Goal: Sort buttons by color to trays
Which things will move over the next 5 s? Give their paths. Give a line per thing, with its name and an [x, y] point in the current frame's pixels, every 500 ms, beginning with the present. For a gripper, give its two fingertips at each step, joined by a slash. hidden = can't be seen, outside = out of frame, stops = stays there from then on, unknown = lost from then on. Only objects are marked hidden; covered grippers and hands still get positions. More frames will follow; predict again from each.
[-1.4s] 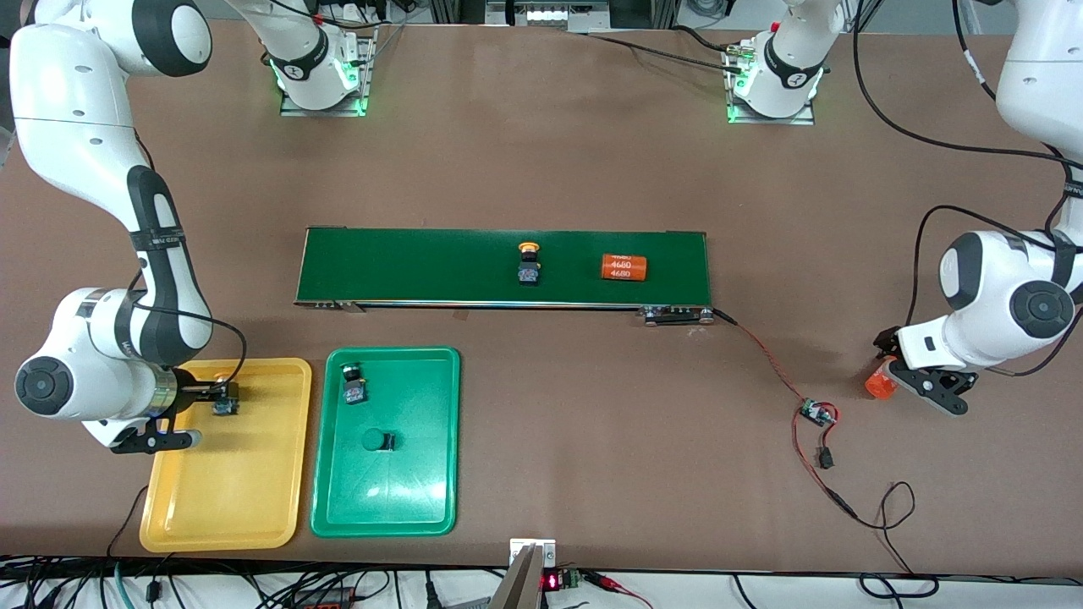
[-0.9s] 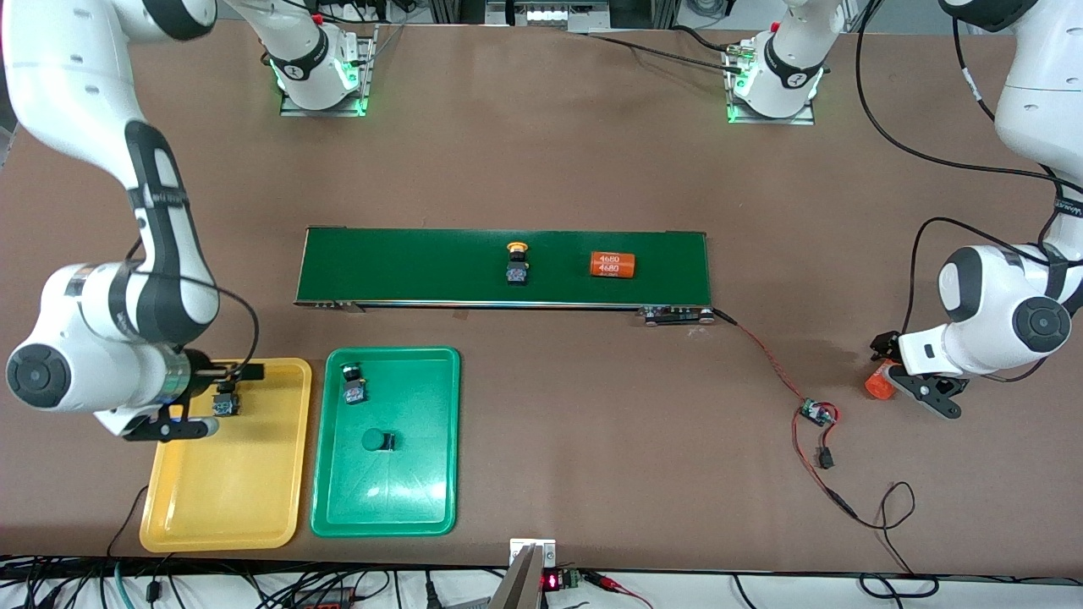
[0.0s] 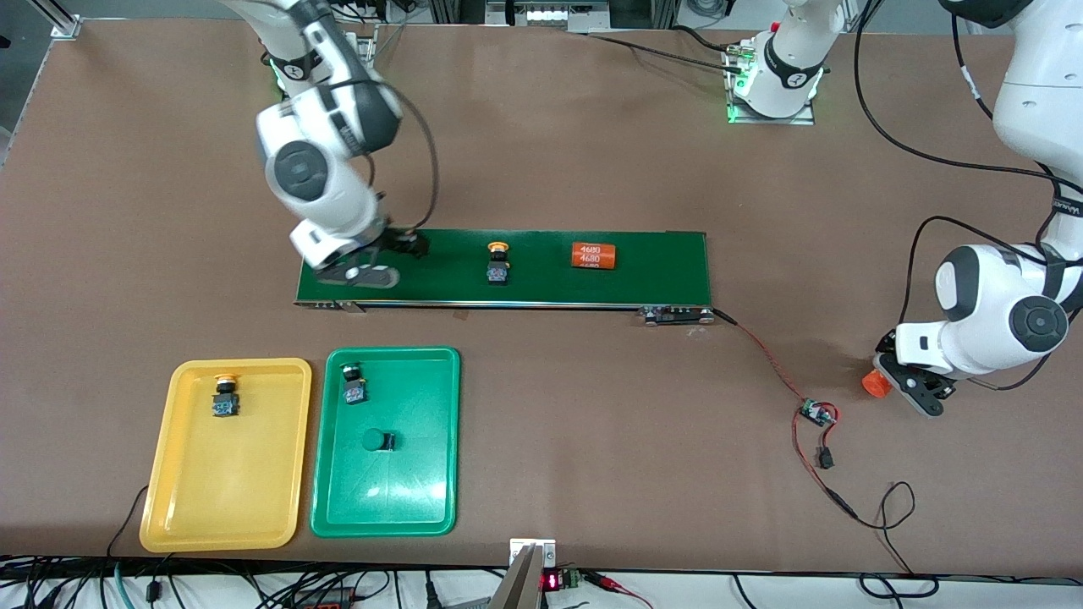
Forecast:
yellow-capped push button: [498, 262] [487, 263] [477, 264] [467, 264] [457, 264] [429, 277] [339, 327] [259, 382] [251, 386] [261, 398] [261, 398]
orange cylinder: [592, 255] [582, 256] [571, 257] [561, 257] [552, 257] [542, 257] [533, 257] [522, 257] [511, 257] [502, 257] [491, 257]
orange cylinder: [882, 379] [795, 334] [708, 290] [667, 266] [659, 258] [651, 256] [641, 261] [631, 262] [620, 263] [610, 264] [599, 263]
robot's left gripper: [879, 364]/[898, 383] [780, 324]/[790, 348] [696, 272]/[697, 297] [673, 252]/[671, 275] [665, 239]/[664, 272] [753, 286]/[770, 333] [827, 329]/[874, 365] [858, 350]/[916, 355] [915, 335]/[973, 332] [939, 289]/[1002, 284] [943, 286]/[1006, 280]
robot's right gripper: [369, 251]/[416, 255] [416, 236]/[462, 240] [433, 251]/[477, 256] [432, 256]/[476, 261] [437, 265]/[474, 269] [435, 278]/[454, 281] [285, 340]/[307, 339] [251, 387]/[271, 385] [241, 390]/[261, 388] [230, 390]/[267, 388] [193, 368]/[243, 365]

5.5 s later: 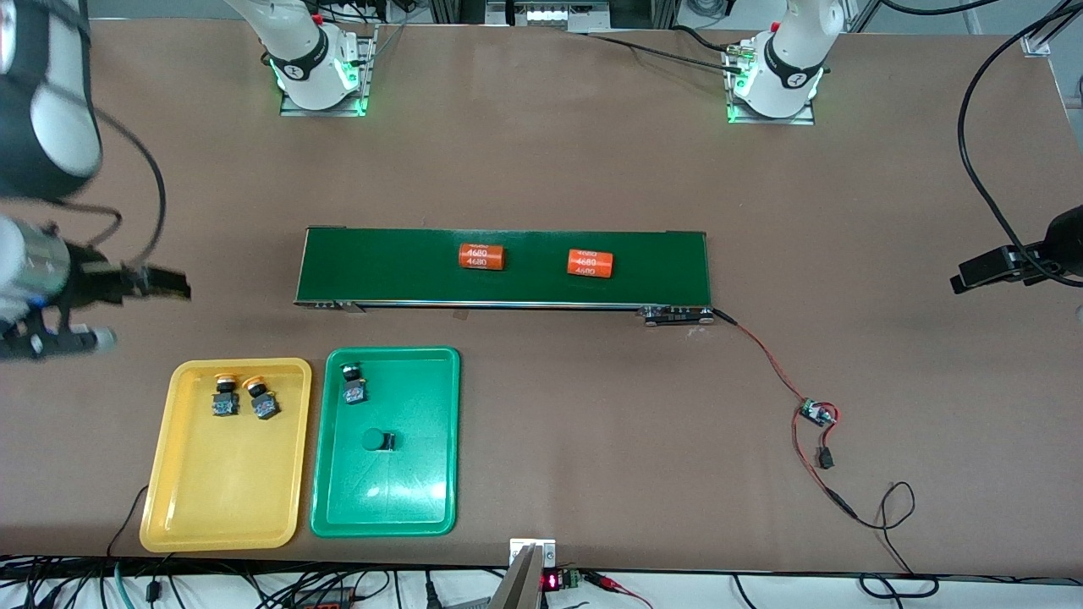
orange cylinder: [481, 257] [469, 256] [458, 255] [447, 255] [437, 255] [426, 255] [415, 254] [404, 254] [393, 254] [383, 254] [371, 254]
orange cylinder: [589, 262] [578, 262] [567, 262] [557, 262] [546, 262] [535, 262] [524, 262] [512, 262] [501, 262] [490, 262] [479, 261]
robot's left gripper: [955, 286]/[1019, 279] [963, 278]/[1030, 271] [948, 264]/[1017, 258] [951, 257]/[1019, 251] [944, 253]/[1012, 247] stops
robot's right gripper: [122, 294]/[184, 290] [104, 187]/[170, 184] [108, 183]/[173, 181] [106, 186]/[170, 184] [98, 187]/[161, 187] [86, 186]/[150, 187] [86, 186]/[150, 187] [86, 186]/[150, 187] [88, 187]/[152, 188] [90, 193]/[154, 193] [97, 197]/[161, 195]

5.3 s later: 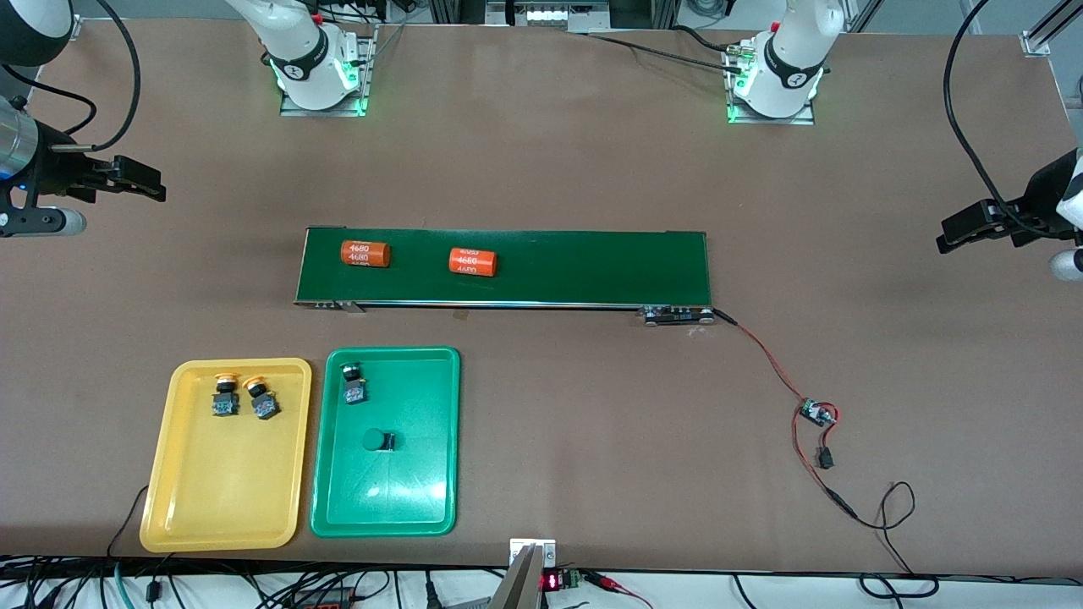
orange cylinder: [364, 254] [354, 252] [345, 252] [335, 252] [326, 252] [316, 251] [308, 246] [295, 243] [281, 241] [267, 239] [267, 239]
orange cylinder: [472, 261] [463, 261] [451, 261] [441, 261] [432, 261] [423, 261] [413, 261] [403, 261] [393, 261] [384, 261] [374, 261]

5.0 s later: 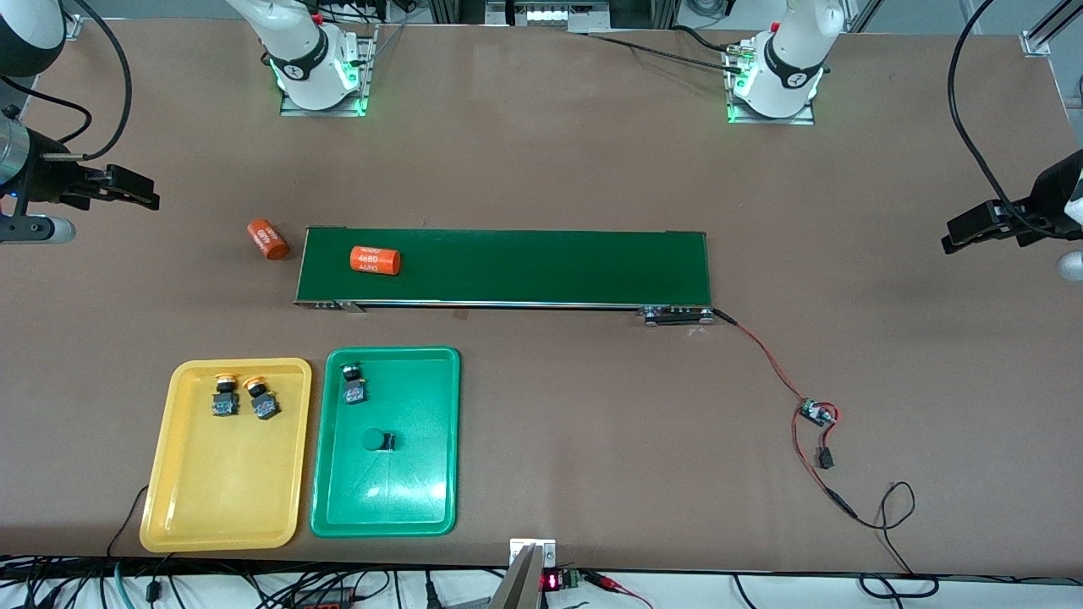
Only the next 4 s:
orange cylinder: [374, 261] [364, 259] [354, 259] [345, 259] [335, 259] [326, 259] [315, 259] [306, 259] [291, 260]

